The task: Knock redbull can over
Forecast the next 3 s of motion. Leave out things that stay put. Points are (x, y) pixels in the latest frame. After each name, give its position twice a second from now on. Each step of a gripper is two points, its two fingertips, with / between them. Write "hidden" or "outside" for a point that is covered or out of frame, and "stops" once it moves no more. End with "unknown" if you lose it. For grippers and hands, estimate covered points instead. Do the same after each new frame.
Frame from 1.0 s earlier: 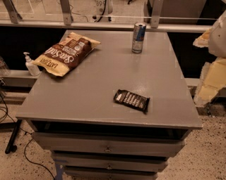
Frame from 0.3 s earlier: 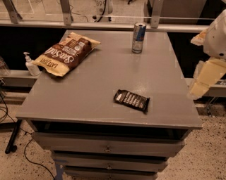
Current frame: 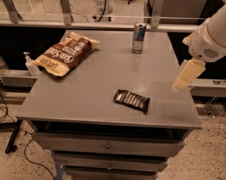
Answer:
blue and silver Red Bull can: (139, 38) (139, 38) (139, 38) (139, 38) (133, 39) (125, 42) (117, 44)
robot gripper with yellow fingers: (175, 89)/(183, 41) (155, 75)/(172, 39) (138, 63)/(160, 36) (129, 54)/(151, 34) (125, 51)/(145, 32) (124, 50)/(141, 30) (124, 50)/(137, 27)

